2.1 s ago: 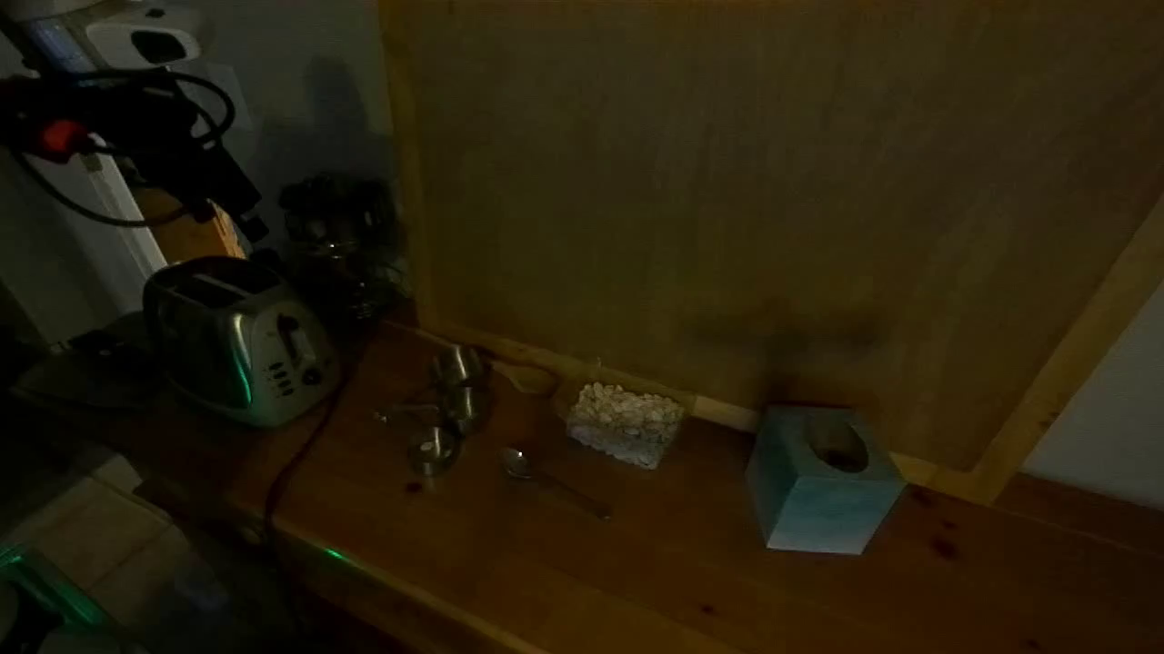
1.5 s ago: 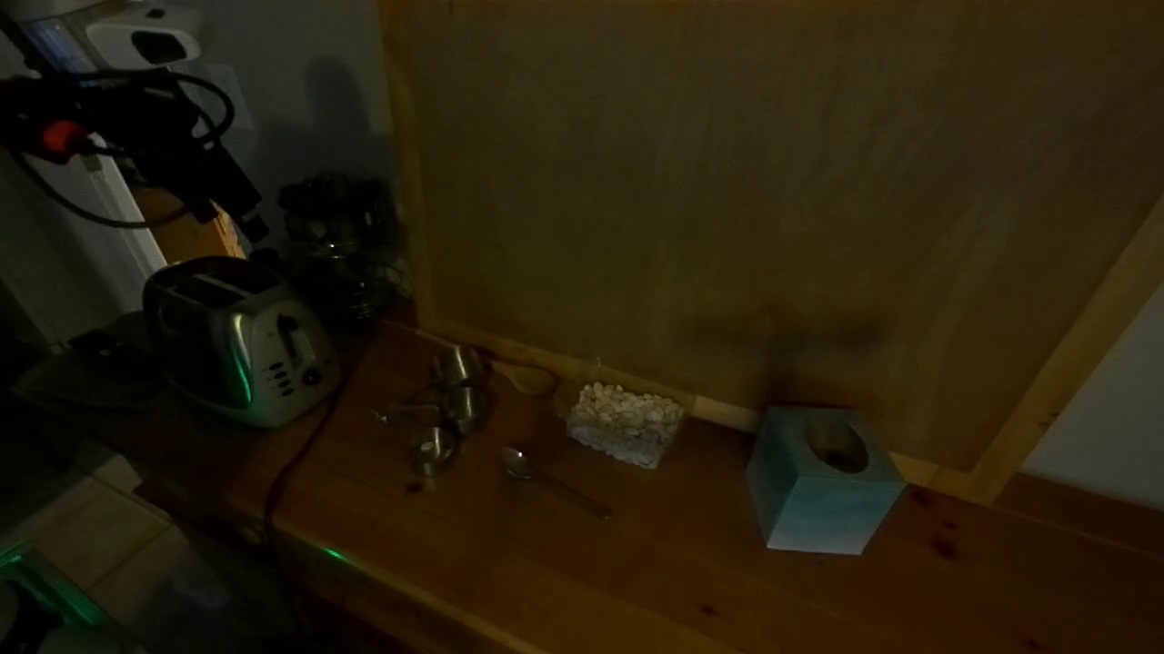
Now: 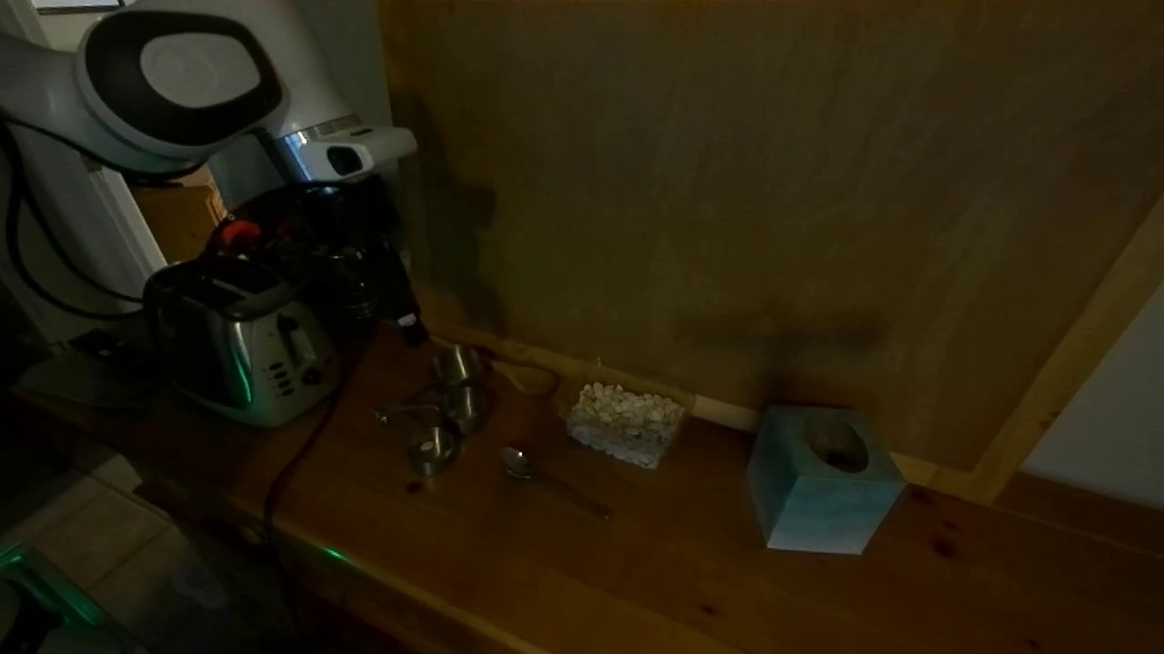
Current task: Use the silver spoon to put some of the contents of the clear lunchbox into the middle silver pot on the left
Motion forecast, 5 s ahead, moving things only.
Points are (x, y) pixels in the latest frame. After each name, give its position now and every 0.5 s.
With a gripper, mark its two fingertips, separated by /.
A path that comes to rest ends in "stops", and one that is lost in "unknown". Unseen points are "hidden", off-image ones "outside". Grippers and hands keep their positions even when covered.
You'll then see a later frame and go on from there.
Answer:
silver spoon: (549, 480) (549, 480) (549, 480) (549, 480) (549, 480) (549, 480) (549, 480) (549, 481) (548, 485) (559, 475) (573, 463)
gripper: (423, 339)/(417, 315) (440, 398)/(452, 362) (477, 441)/(496, 393) (490, 457)/(516, 409) (524, 490)/(554, 444) (551, 493)/(570, 465) (568, 505)/(587, 480) (563, 518)/(585, 490) (565, 510)/(569, 505) (568, 503)/(572, 499) (593, 482)/(597, 478)

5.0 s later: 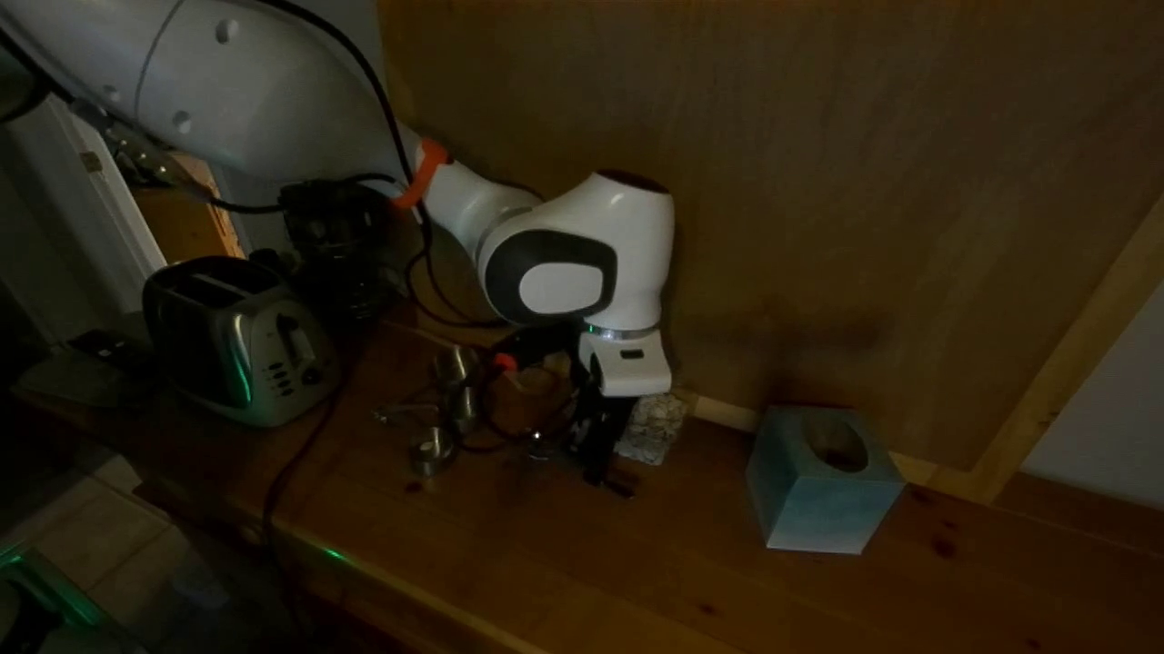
silver spoon: (573, 463) (611, 406) (637, 367) (653, 370) (670, 387) (687, 404) (689, 418) (676, 423) (668, 422) (664, 420) (659, 415)
gripper: (593, 482)/(597, 478) (634, 415)/(637, 410) (653, 375)/(655, 369) (681, 377)/(683, 371) (718, 393)/(720, 387) (729, 406)/(730, 399) (712, 418)/(713, 412) (701, 431)/(702, 426) (695, 434)/(696, 428) (692, 435)/(694, 429) (680, 430)/(682, 424)

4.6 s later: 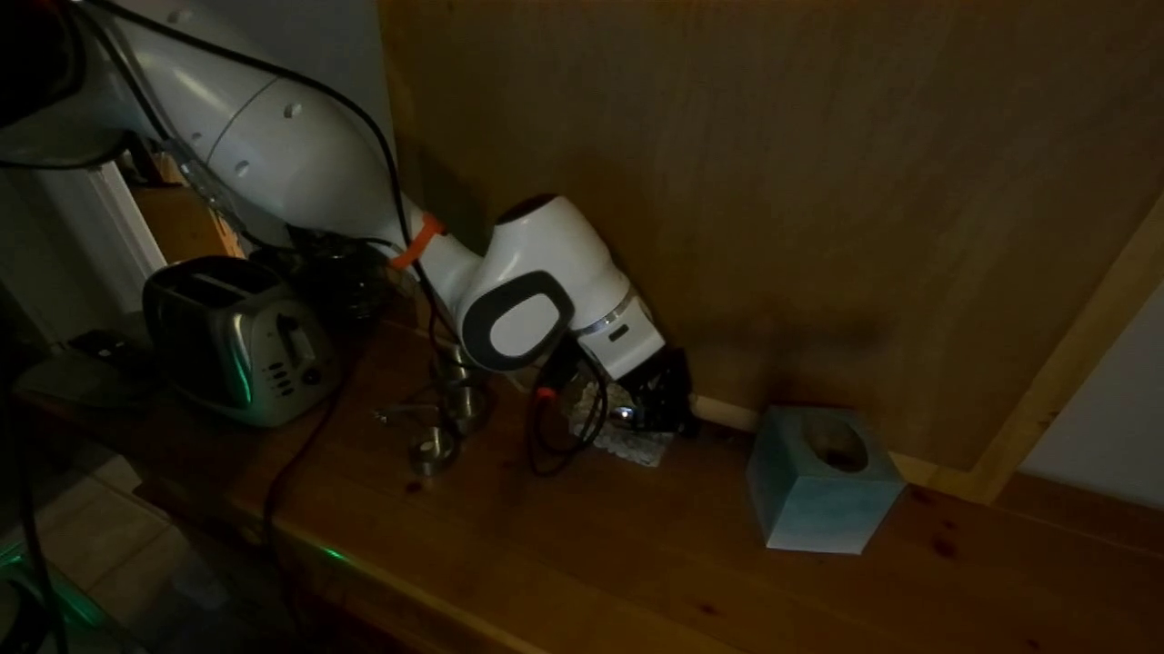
silver spoon: (664, 420) (658, 414) (657, 412) (665, 397) (662, 396) (651, 402) (639, 408) (632, 411) (635, 408) (641, 407) (644, 409)
gripper: (690, 434)/(692, 428) (680, 429)/(682, 424) (679, 426)/(681, 421) (691, 408)/(692, 402) (687, 396)/(688, 390) (674, 407)/(675, 401) (659, 416)/(660, 410) (655, 418)/(656, 413) (657, 416)/(658, 411) (665, 413)/(666, 408) (667, 413)/(668, 408)

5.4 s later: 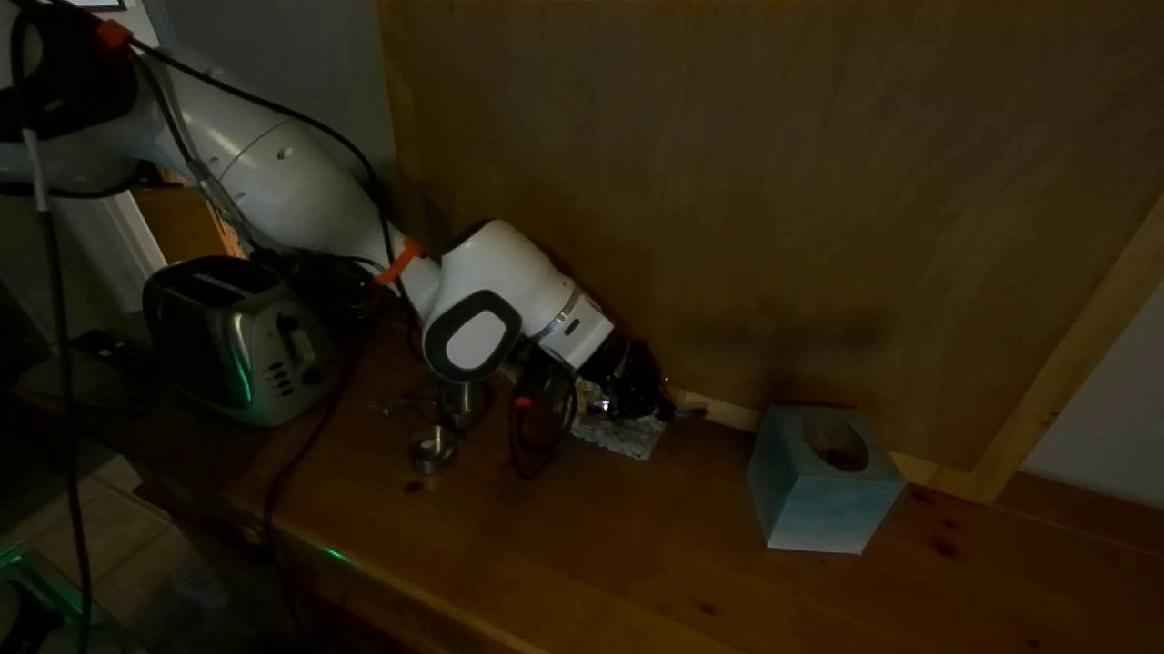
silver spoon: (646, 409) (642, 410) (637, 412) (631, 411) (627, 411) (624, 413) (628, 414) (632, 414) (644, 407) (657, 399) (668, 390)
clear lunchbox with white contents: (620, 411) (620, 411) (619, 411) (617, 411) (620, 412) (624, 415) (631, 420) (633, 422) (641, 423) (648, 424) (653, 425)
gripper: (667, 415)/(668, 410) (664, 415)/(665, 410) (659, 418)/(660, 413) (653, 419)/(654, 415) (644, 420)/(645, 416) (639, 425)/(641, 421) (643, 432)/(645, 428) (645, 431)/(647, 427) (657, 426)/(659, 422) (673, 411)/(675, 406) (687, 403)/(688, 398)

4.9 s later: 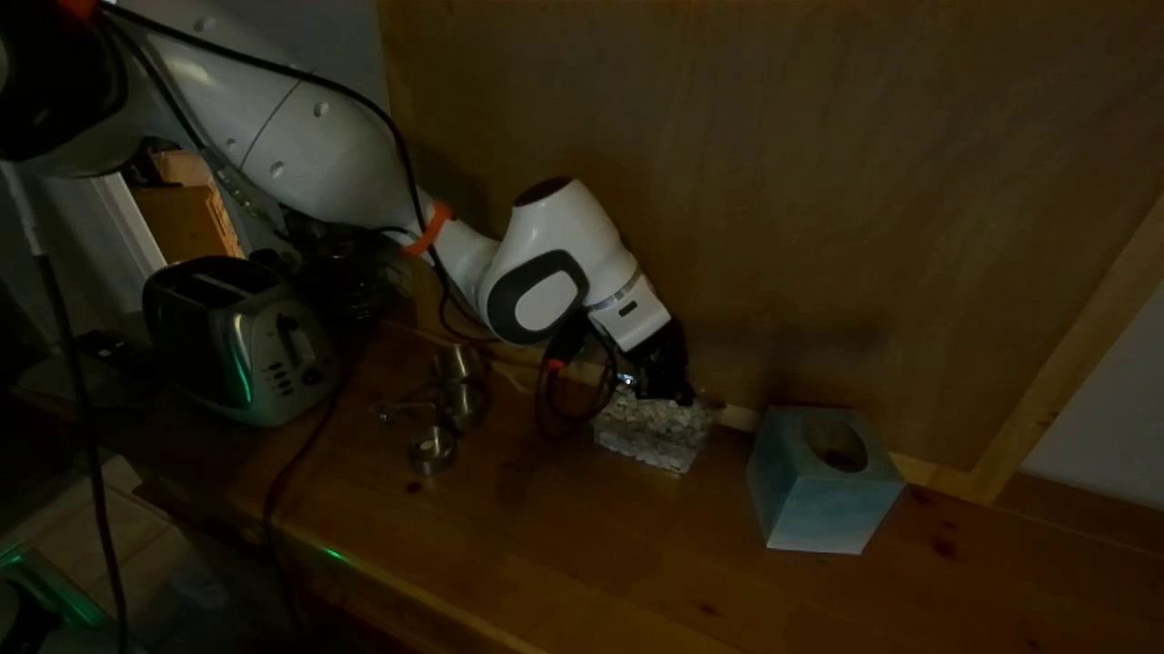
silver spoon: (667, 391) (673, 385) (669, 377) (639, 391) (596, 403) (571, 406) (552, 403) (529, 393) (505, 381) (481, 370) (474, 363)
gripper: (686, 402)/(688, 397) (693, 398)/(694, 393) (695, 383)/(697, 378) (667, 399)/(669, 393) (607, 419)/(609, 414) (589, 421)/(590, 415) (577, 416)/(578, 411) (545, 396)/(545, 391) (517, 383)/(518, 377) (501, 375)/(501, 370) (494, 366)/(494, 361)

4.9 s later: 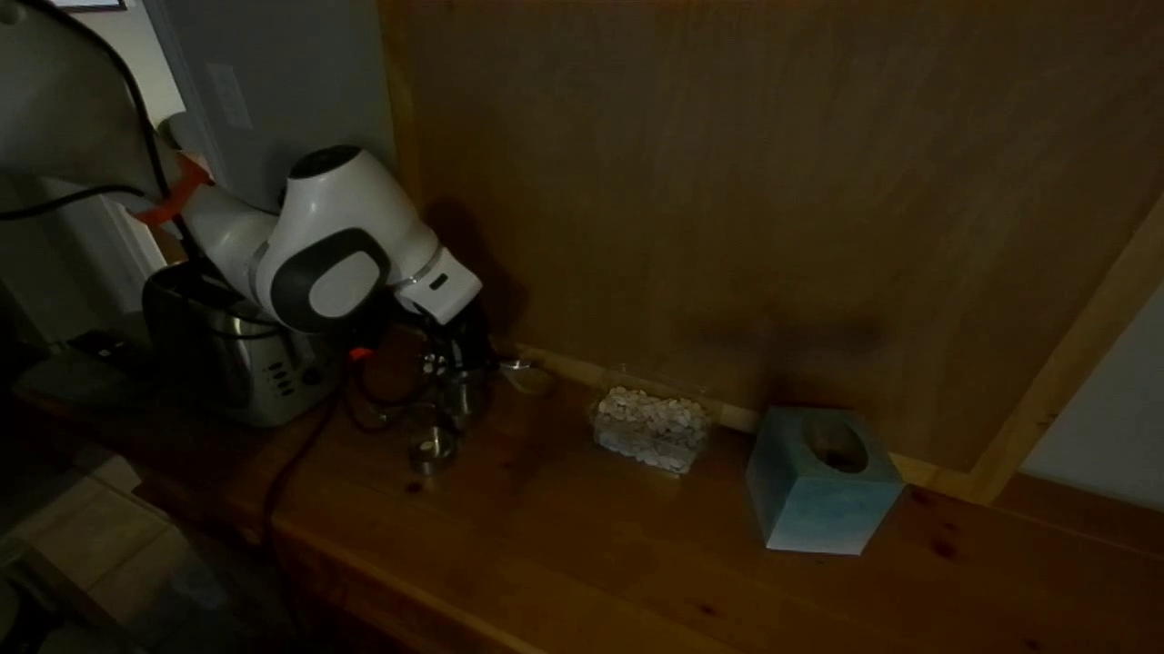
silver spoon: (475, 363) (473, 360) (475, 354) (478, 349) (480, 343) (468, 337) (464, 328) (467, 326) (482, 338) (496, 355) (502, 369)
gripper: (494, 366)/(494, 361) (493, 364)/(493, 359) (496, 356)/(496, 351) (497, 352)/(498, 347) (495, 346)/(496, 341) (488, 339)/(489, 334) (481, 329)/(482, 324) (484, 324)/(485, 319) (495, 333)/(495, 327) (528, 368)/(528, 363) (544, 386)/(544, 382)

